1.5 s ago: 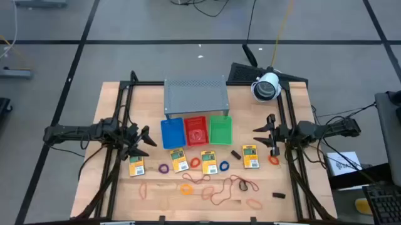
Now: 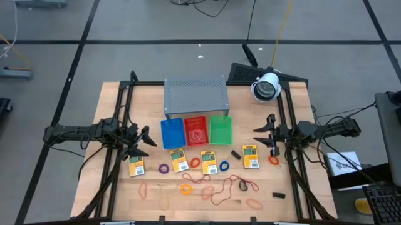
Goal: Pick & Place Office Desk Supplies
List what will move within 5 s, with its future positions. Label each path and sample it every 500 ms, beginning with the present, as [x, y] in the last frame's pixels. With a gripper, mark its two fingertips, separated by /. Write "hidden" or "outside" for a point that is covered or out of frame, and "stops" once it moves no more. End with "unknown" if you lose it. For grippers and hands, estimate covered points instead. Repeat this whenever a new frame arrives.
robot's left gripper: [157, 147]/[149, 156] [157, 147]/[149, 156] [158, 141]/[152, 152] [159, 129]/[156, 140] [162, 127]/[162, 130] [162, 123]/[162, 125] [159, 116]/[160, 118] [159, 116]/[160, 118] [159, 115]/[159, 116] [157, 111]/[157, 112] [158, 113]/[159, 115]
robot's right gripper: [251, 140]/[251, 134] [251, 140]/[251, 134] [251, 140]/[251, 134] [251, 140]/[251, 134] [251, 140]/[251, 134] [254, 138]/[253, 133] [250, 129]/[251, 124] [251, 127]/[251, 126] [248, 134]/[248, 134] [246, 141]/[246, 141] [249, 145]/[249, 145]

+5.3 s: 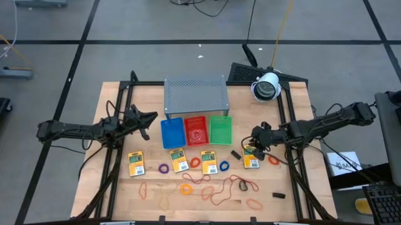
yellow multimeter package: [251, 156] [251, 156] [247, 155] [242, 153] [231, 143] [226, 128] [219, 125] [214, 121] stops
small black block: [236, 154] [236, 154] [234, 154] [232, 154] [222, 149] stops
robot's left gripper: [158, 113]/[159, 115] [159, 115]/[160, 117] [159, 116]/[160, 118] [159, 116]/[160, 118] [159, 116]/[160, 118] [158, 114]/[159, 116] [155, 110]/[156, 112] [156, 111]/[157, 113] [156, 111]/[157, 113] [155, 109]/[155, 110] [158, 137]/[157, 139]
robot's right gripper: [249, 144]/[250, 141] [249, 149]/[251, 143] [250, 146]/[250, 145] [245, 143]/[245, 143] [236, 137]/[236, 137] [232, 122]/[232, 122] [222, 119]/[222, 119] [221, 125]/[221, 119] [218, 142]/[217, 132] [218, 161]/[217, 152] [215, 171]/[213, 164]

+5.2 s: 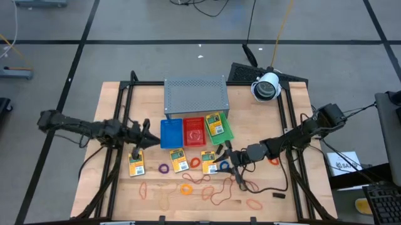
purple cord coil: [164, 168] [164, 168] [164, 168] [164, 168] [164, 168] [164, 168] [164, 168] [165, 167] [170, 162] [176, 157] [175, 133]
robot's left gripper: [163, 143]/[163, 145] [164, 159]/[164, 162] [161, 162]/[161, 164] [159, 159]/[160, 162] [159, 157]/[161, 166] [159, 158]/[161, 164] [160, 158]/[162, 165] [159, 158]/[162, 165] [161, 167]/[161, 167] [175, 159]/[175, 160] [172, 128]/[172, 128]

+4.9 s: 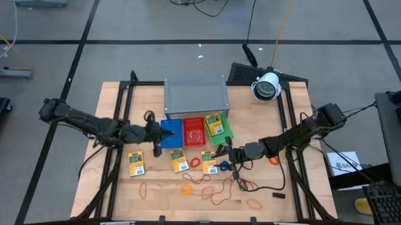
robot's left gripper: [173, 132]/[174, 132] [170, 125]/[171, 127] [173, 140]/[174, 146] [157, 152]/[158, 156] [141, 147]/[142, 151] [135, 145]/[137, 151] [134, 147]/[136, 154] [133, 146]/[136, 153] [132, 147]/[135, 152] stops

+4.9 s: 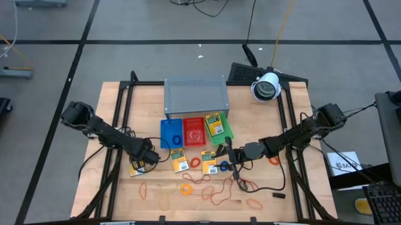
yellow multimeter package: [137, 164] [137, 163] [141, 158] [157, 146] [177, 136] [191, 131] [202, 125] [212, 119] [221, 113] [222, 118] [221, 123]
robot's left gripper: [129, 147]/[131, 153] [131, 150]/[131, 150] [133, 145]/[134, 145] [149, 142]/[149, 143] [173, 128]/[173, 128] [187, 120]/[187, 120] [190, 120]/[190, 121] [190, 125]/[190, 125] [188, 126]/[189, 132] [185, 126]/[186, 132] [185, 126]/[186, 132]
robot's right gripper: [214, 165]/[212, 158] [214, 165]/[212, 158] [214, 165]/[212, 158] [213, 165]/[212, 158] [206, 148]/[205, 140] [202, 139]/[202, 132] [202, 133]/[202, 129] [209, 128]/[210, 127] [225, 117]/[225, 116] [226, 121]/[227, 121] [225, 123]/[227, 121]

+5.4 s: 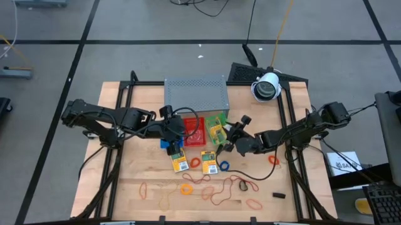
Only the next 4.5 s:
yellow multimeter package: [179, 160] [179, 160] [179, 160] [179, 160] [179, 160] [179, 160] [179, 160] [179, 160] [181, 161] [185, 169]
robot's left gripper: [185, 126]/[186, 132] [185, 126]/[186, 133] [177, 144]/[177, 150] [172, 155]/[172, 160] [177, 161]/[177, 161] [177, 164]/[177, 164] [178, 164]/[178, 164] [177, 162]/[177, 163] [175, 162]/[175, 162] [179, 175]/[179, 175]
robot's right gripper: [223, 127]/[225, 122] [214, 133]/[216, 128] [221, 157]/[219, 151] stops

